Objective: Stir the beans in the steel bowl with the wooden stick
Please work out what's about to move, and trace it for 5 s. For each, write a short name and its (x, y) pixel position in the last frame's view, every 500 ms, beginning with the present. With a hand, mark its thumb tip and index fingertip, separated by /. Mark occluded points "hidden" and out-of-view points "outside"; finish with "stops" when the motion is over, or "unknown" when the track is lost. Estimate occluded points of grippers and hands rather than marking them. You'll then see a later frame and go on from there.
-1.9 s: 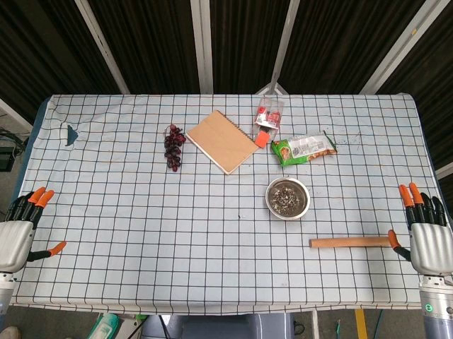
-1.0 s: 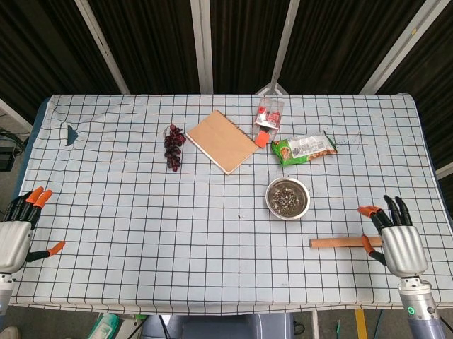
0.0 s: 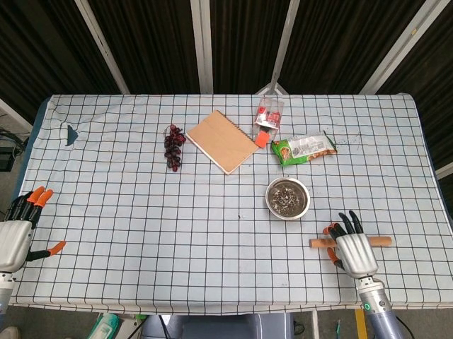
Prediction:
wooden stick: (350, 242) (350, 242) (350, 242) (351, 244) (351, 249) (350, 245) (354, 228) (355, 201) (347, 180) (326, 176) (309, 176)
right robot hand: (329, 249)/(323, 232) (322, 247)/(318, 232) (319, 246)/(315, 233) (319, 246)/(316, 236) (318, 247)/(317, 237) (318, 244)/(317, 234) (331, 223)/(331, 212) (351, 194)/(351, 181) (354, 174)/(356, 160) (332, 170)/(334, 156) (315, 170)/(318, 156)

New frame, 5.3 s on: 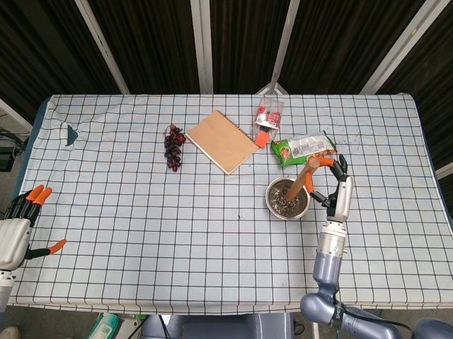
wooden stick: (302, 179) (297, 183) (297, 182) (298, 184) (298, 182) (300, 184) (300, 182) (313, 177) (337, 196) (347, 215) (343, 218)
right robot hand: (309, 173)/(311, 160) (302, 177)/(305, 165) (302, 176)/(305, 163) (303, 177)/(306, 165) (303, 175)/(306, 162) (304, 177)/(307, 165) (304, 176)/(307, 163) (313, 174)/(315, 159) (327, 196)/(326, 182) (328, 219)/(327, 208) (323, 225)/(322, 213)

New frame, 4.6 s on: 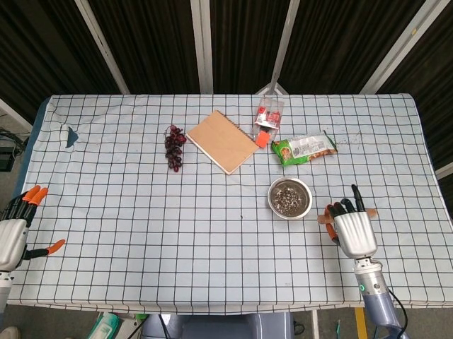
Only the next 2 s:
wooden stick: (348, 216) (342, 219) (334, 224) (327, 229) (327, 227)
right robot hand: (327, 222)/(326, 211) (322, 226)/(321, 214) (318, 233)/(312, 213) (320, 240)/(309, 207) (328, 238)/(316, 204)

